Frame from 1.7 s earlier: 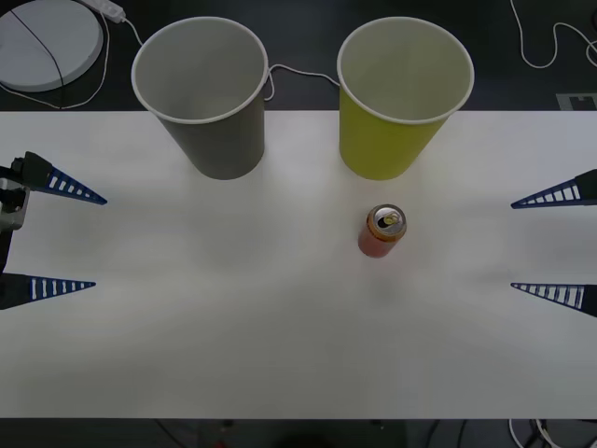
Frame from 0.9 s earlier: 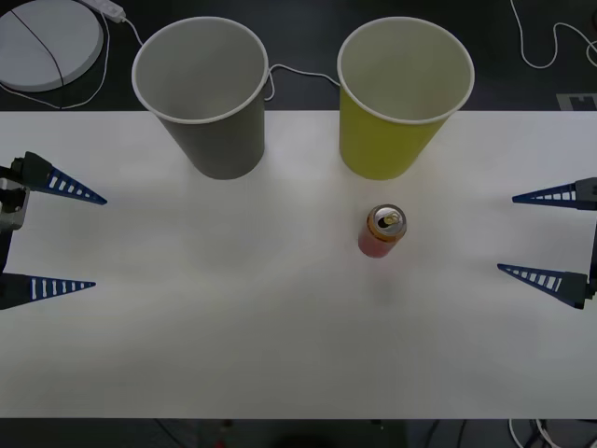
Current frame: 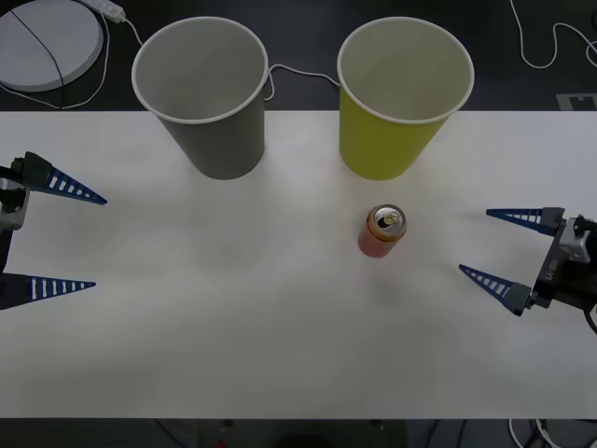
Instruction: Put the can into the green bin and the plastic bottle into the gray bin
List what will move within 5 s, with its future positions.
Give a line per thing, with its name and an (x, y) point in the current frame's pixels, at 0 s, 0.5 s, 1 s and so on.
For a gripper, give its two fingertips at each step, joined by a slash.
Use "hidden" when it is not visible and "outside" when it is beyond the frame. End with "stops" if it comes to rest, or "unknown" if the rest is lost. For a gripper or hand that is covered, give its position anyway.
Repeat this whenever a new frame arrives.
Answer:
orange and red soda can: (382, 231) (382, 231) (382, 231) (382, 231) (382, 231) (380, 231) (380, 230) (396, 229) (438, 226) (480, 222) (522, 209)
robot's right gripper: (464, 268)/(488, 216) (430, 268)/(459, 221) (405, 269)/(434, 221) (381, 261)/(409, 215) (357, 252)/(387, 207) (349, 250)/(379, 206) (358, 236)/(367, 223) (375, 236)/(381, 225) (410, 241)/(416, 229) (450, 237)/(457, 225) (496, 222)/(503, 211)

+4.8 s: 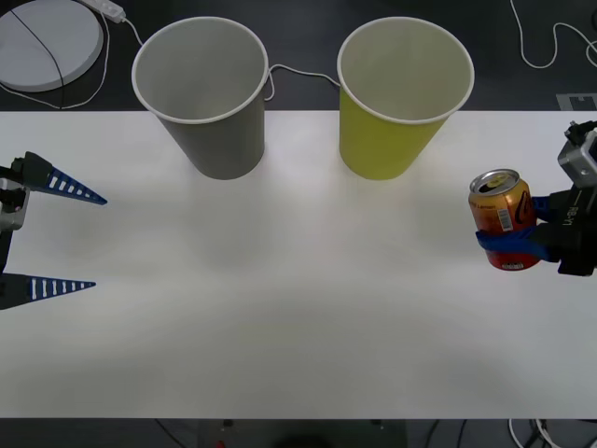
orange and red soda can: (505, 220) (547, 190) (563, 136) (538, 70) (488, 46) (450, 66) (413, 93) (384, 115) (382, 123) stops
robot's right gripper: (479, 229)/(486, 217) (517, 204)/(525, 193) (537, 153)/(545, 143) (510, 90)/(519, 81) (465, 62)/(474, 53) (422, 45)/(431, 36) (407, 44)/(422, 29) (406, 56)/(442, 19) (452, 39)/outside (496, 90)/(509, 36) (525, 185)/(523, 112)

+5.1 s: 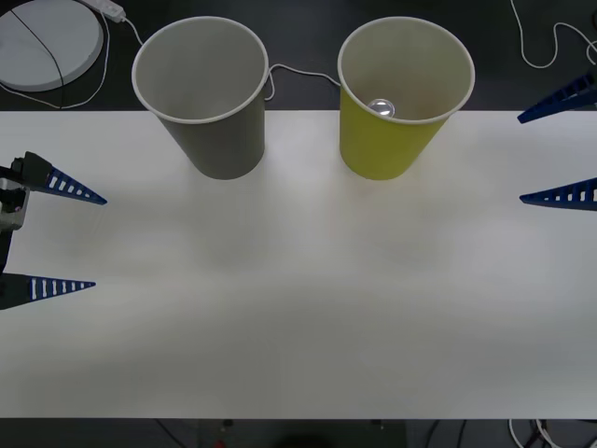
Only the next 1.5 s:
robot's right gripper: (525, 196)/(522, 122) (523, 251)/(514, 174) (513, 284)/(504, 206) (496, 297)/(491, 223)

